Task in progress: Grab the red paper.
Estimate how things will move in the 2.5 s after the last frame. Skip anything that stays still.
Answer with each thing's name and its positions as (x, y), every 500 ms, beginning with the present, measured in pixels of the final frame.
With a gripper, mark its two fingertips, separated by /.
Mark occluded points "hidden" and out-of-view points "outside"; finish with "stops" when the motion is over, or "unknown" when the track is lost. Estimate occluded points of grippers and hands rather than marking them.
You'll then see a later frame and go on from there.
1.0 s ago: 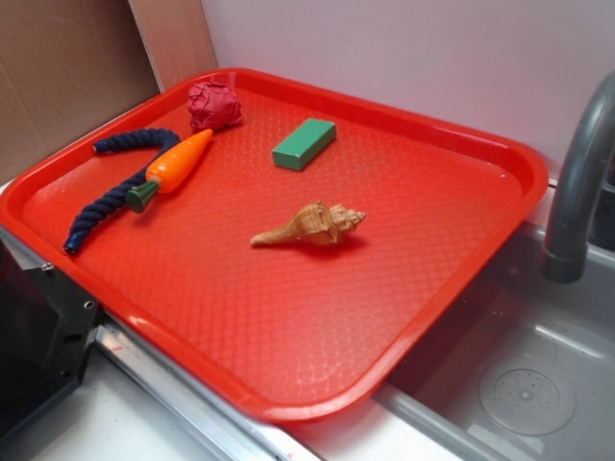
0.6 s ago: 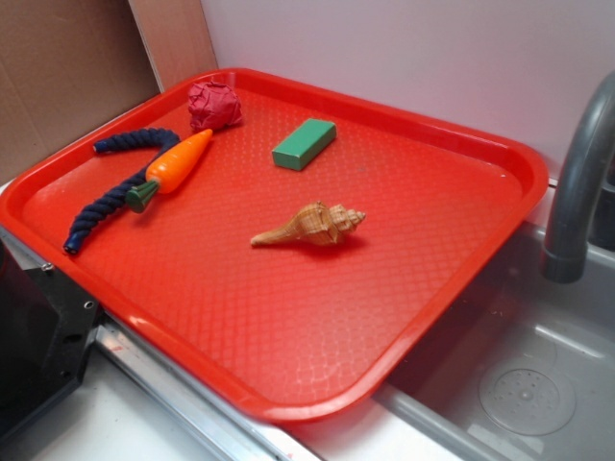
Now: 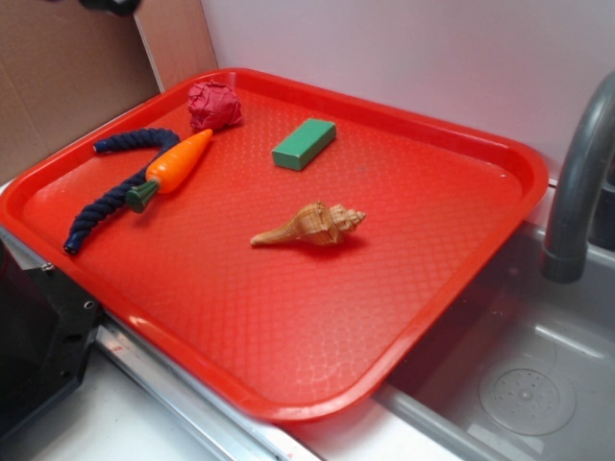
robot's right gripper: (59, 3)/(118, 13) (112, 44)/(174, 44) (154, 78)/(211, 80) (180, 105)/(233, 109) (193, 118)/(240, 124) (202, 121)/(241, 125)

